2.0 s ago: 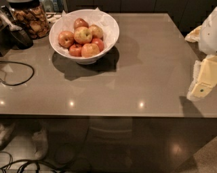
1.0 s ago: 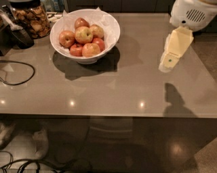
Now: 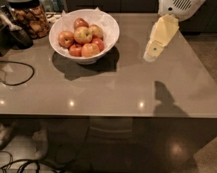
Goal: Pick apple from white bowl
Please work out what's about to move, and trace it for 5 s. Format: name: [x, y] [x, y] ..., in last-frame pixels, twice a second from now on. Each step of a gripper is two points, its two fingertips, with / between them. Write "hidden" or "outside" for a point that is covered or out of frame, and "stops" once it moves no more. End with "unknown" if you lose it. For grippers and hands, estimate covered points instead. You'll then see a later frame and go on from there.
robot gripper with cream fingers: [149, 59]/[160, 13] [134, 50]/[148, 6] [129, 48]/[143, 6] [110, 39]/[125, 2] [98, 34]/[112, 1] [89, 31]/[102, 0] [80, 29]/[92, 0] [79, 31]/[91, 2] [78, 33]/[90, 5] [77, 35]/[88, 7] [77, 37]/[88, 9]

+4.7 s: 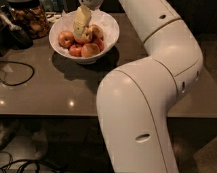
robot gripper with cream fingers: [77, 36]/[88, 8] [77, 38]/[88, 10] [78, 39]/[88, 12] [78, 41]/[88, 13] [79, 41]/[89, 14] [77, 41]/[86, 15] [75, 42]/[84, 15] [75, 42]/[83, 16] [75, 43]/[83, 17] [76, 44]/[83, 18] [76, 45]/[83, 20]

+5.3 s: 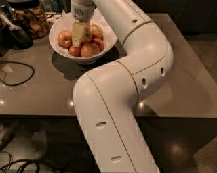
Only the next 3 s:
yellow-red apple: [83, 35] [83, 35] [83, 35] [83, 35] [83, 36] [84, 33] [87, 26]
robot gripper with cream fingers: [76, 46]/[83, 21] [76, 46]/[83, 21] [77, 46]/[84, 24] [79, 44]/[84, 27] [80, 43]/[84, 29] [80, 41]/[85, 27] [82, 33]/[89, 19]

